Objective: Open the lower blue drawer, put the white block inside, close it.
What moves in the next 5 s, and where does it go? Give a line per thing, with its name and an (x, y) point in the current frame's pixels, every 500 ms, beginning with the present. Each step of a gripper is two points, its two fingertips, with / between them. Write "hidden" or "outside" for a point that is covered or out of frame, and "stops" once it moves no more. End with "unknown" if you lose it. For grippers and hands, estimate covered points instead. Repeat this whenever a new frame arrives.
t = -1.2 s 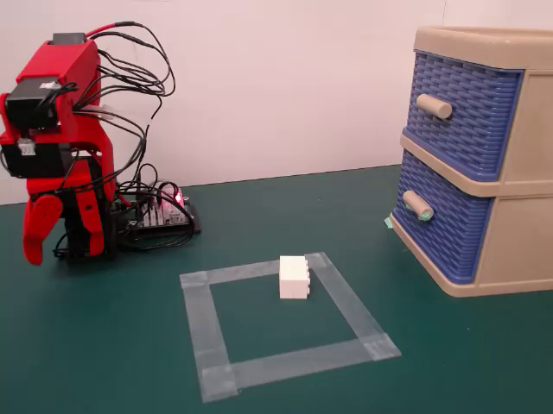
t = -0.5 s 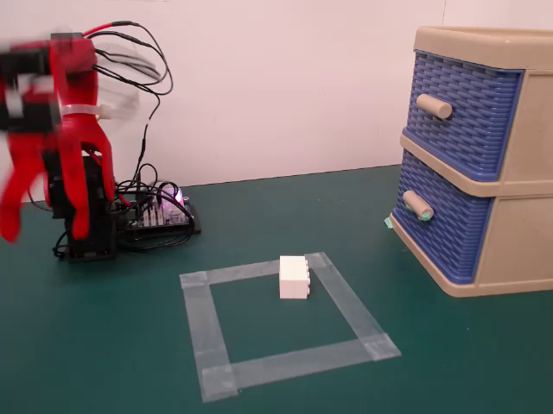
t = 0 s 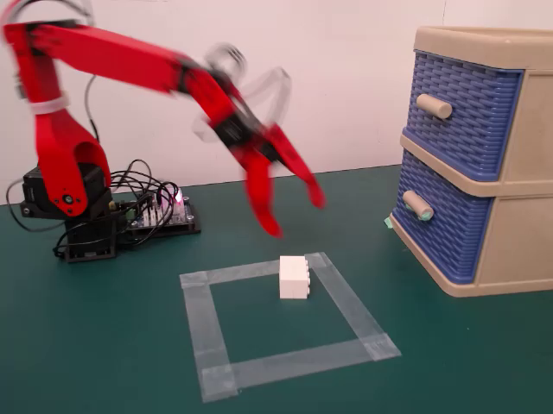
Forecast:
white block: (294, 277) (294, 277) (294, 277) (294, 277) (294, 277) (294, 277) (294, 277) (294, 276) (288, 271) (297, 208) (342, 152)
blue drawer with green-tipped handle: (482, 210) (482, 210) (482, 210) (482, 210) (448, 213) (414, 217) (407, 217) stops
red robot gripper: (277, 235)/(321, 205) (392, 243)/(403, 193) (413, 221)/(419, 184) (415, 217)/(423, 192) (335, 207)/(361, 179) (255, 196)/(298, 166) (252, 258)/(307, 251) (267, 287)/(320, 284) (266, 277)/(311, 274) (277, 214)/(316, 204) (323, 144)/(360, 121)

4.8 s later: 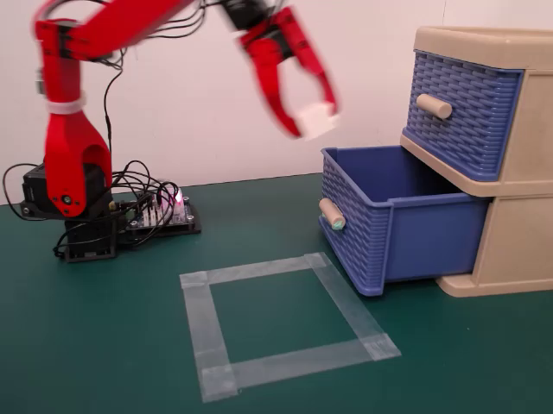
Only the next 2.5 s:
white block: (316, 121) (381, 200) hidden hidden hidden hidden
blue drawer with green-tipped handle: (407, 217) (407, 217) (407, 217) (461, 212) (480, 210) (482, 210)
red robot gripper: (297, 135)/(334, 113) (362, 156)/(397, 132) (260, 153)/(312, 141) (359, 215)/(403, 193) (335, 184)/(382, 162) (95, 225)/(157, 215)

